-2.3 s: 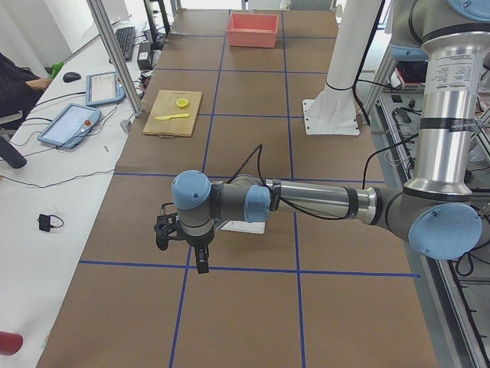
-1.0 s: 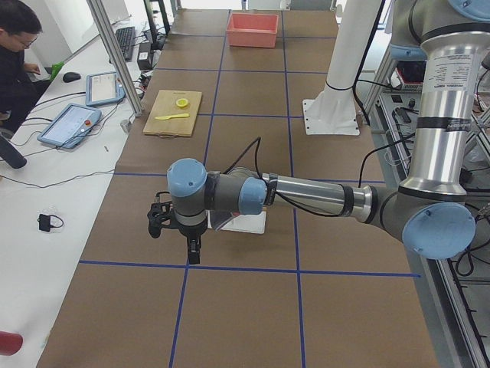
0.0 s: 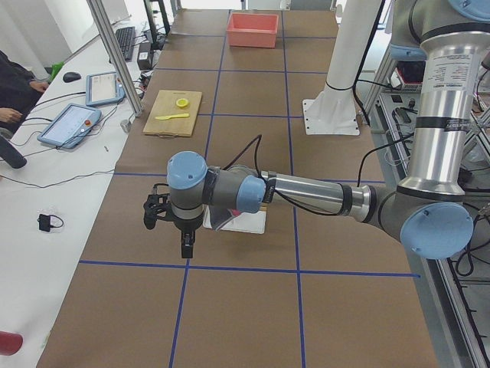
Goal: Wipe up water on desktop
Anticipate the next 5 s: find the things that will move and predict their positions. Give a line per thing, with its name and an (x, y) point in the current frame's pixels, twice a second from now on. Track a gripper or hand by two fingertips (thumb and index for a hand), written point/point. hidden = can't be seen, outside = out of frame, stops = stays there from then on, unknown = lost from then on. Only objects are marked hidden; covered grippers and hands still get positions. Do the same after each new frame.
grey and pink cloth: (224, 209) (224, 209) (224, 209) (224, 209) (224, 209) (224, 209) (224, 209) (224, 209) (224, 209) (224, 206) (221, 198)
human hand on the left: (17, 112)/(21, 116) outside outside outside outside (26, 104)/(31, 106) (16, 104)/(21, 108) (23, 103)/(28, 106) (30, 101)/(35, 103) stops
human hand on the right: (42, 88)/(48, 87) (42, 88)/(48, 87) (42, 87)/(47, 87) (42, 88)/(47, 87) (42, 89)/(47, 87) (41, 90)/(47, 88) (39, 93)/(45, 90) (37, 95)/(42, 93) (35, 97)/(40, 96) stops
robot's left gripper: (188, 254)/(191, 227) (189, 255)/(192, 227) (188, 253)/(191, 225) (185, 226)/(192, 202) (189, 202)/(195, 181) (195, 212)/(199, 191) (201, 209)/(206, 188) (207, 210)/(211, 190) (209, 207)/(212, 195) (213, 200)/(213, 199) (211, 191)/(211, 191)
robot's right gripper: (243, 2)/outside (243, 2)/outside (243, 2)/outside (243, 3)/outside (242, 9)/(242, 3) (243, 14)/(241, 8) (242, 13)/(240, 6) (240, 12)/(238, 6) (239, 12)/(238, 5) stops

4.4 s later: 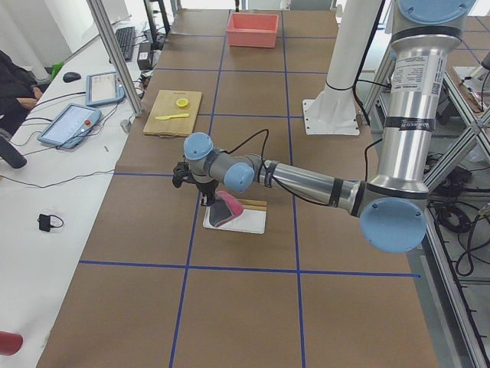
grey and pink cloth: (225, 209) (222, 200) (218, 192) (214, 168) (209, 140) (210, 117) (219, 102) (226, 91) (231, 85) (237, 80) hidden
robot's left gripper: (212, 203)/(213, 199) (213, 194)/(213, 194) (206, 184)/(206, 183) (190, 150)/(190, 150) (194, 124)/(194, 124) (202, 111)/(202, 111) (212, 95)/(212, 95) (225, 82)/(225, 82) (231, 79)/(231, 79) (238, 72)/(238, 72) (238, 73)/(238, 73)
robot's right gripper: (238, 12)/(237, 5) (237, 11)/(237, 5) (232, 9)/(232, 3) (232, 8)/(231, 1) (226, 13)/(224, 7) (230, 36)/(225, 32) (245, 62)/(236, 58) (249, 70)/(240, 65) (248, 72)/(242, 69) stops

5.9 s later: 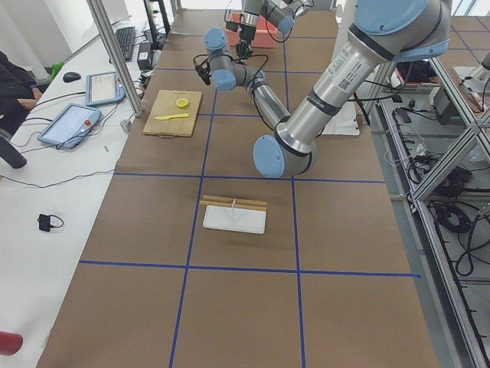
grey and pink cloth: hidden hidden (236, 56) (240, 61) (244, 66) (246, 70) (252, 77) (261, 85) (261, 86) (247, 78) (234, 69)
robot's left gripper: (229, 89)/(221, 77) (212, 106)/(206, 89) (208, 117)/(204, 100) (201, 128)/(199, 110) (196, 151)/(196, 134) (193, 160)/(193, 143) stops
robot's right gripper: (240, 67)/(240, 67) (235, 55)/(234, 55) (238, 51)/(238, 51) (244, 55)/(243, 55) (244, 59)/(244, 59) (247, 67)/(247, 67) (254, 77)/(254, 77) (266, 86)/(266, 86) (268, 87)/(268, 87) (251, 81)/(251, 81) (231, 65)/(231, 65)

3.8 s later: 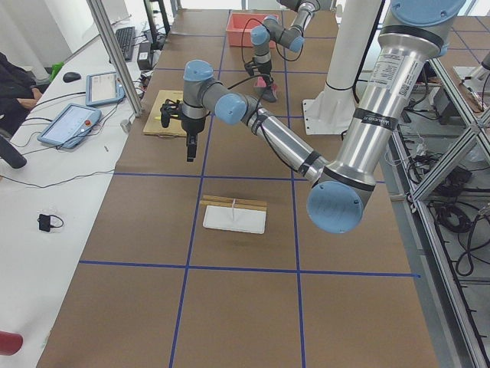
grey and pink cloth: (266, 90) (253, 81) (239, 72) (230, 67) (242, 75) (266, 88) (269, 91) (257, 82) (242, 70) (226, 58) (227, 41)
robot's left gripper: (190, 161)/(190, 144) (189, 160)/(190, 142) (190, 160)/(190, 142) (190, 160)/(190, 142) (191, 161)/(191, 144) (190, 163)/(191, 145) (191, 165)/(190, 147) (191, 164)/(191, 147) (191, 164)/(191, 147) (191, 164)/(191, 147) (194, 176)/(194, 158)
robot's right gripper: (270, 88)/(270, 88) (258, 84)/(258, 84) (237, 71)/(237, 71) (229, 63)/(229, 62) (241, 69)/(241, 69) (267, 82)/(267, 81) (272, 85)/(272, 85) (255, 85)/(255, 85) (240, 76)/(240, 75) (226, 56)/(226, 56) (220, 27)/(220, 27)

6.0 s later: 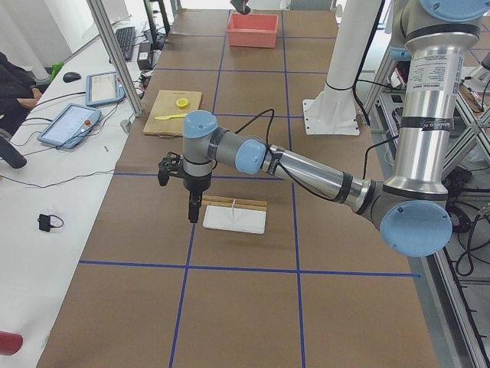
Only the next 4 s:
robot's left gripper: (194, 222)/(197, 200) (195, 223)/(198, 202) (195, 224)/(198, 202) (194, 226)/(197, 204) (194, 242)/(197, 217) (202, 251)/(203, 226) (217, 263)/(216, 235) (216, 266)/(214, 237) (215, 267)/(214, 238)
robot's right gripper: outside (247, 1)/outside (240, 3)/outside outside (233, 3)/outside (235, 7)/(235, 2) stops

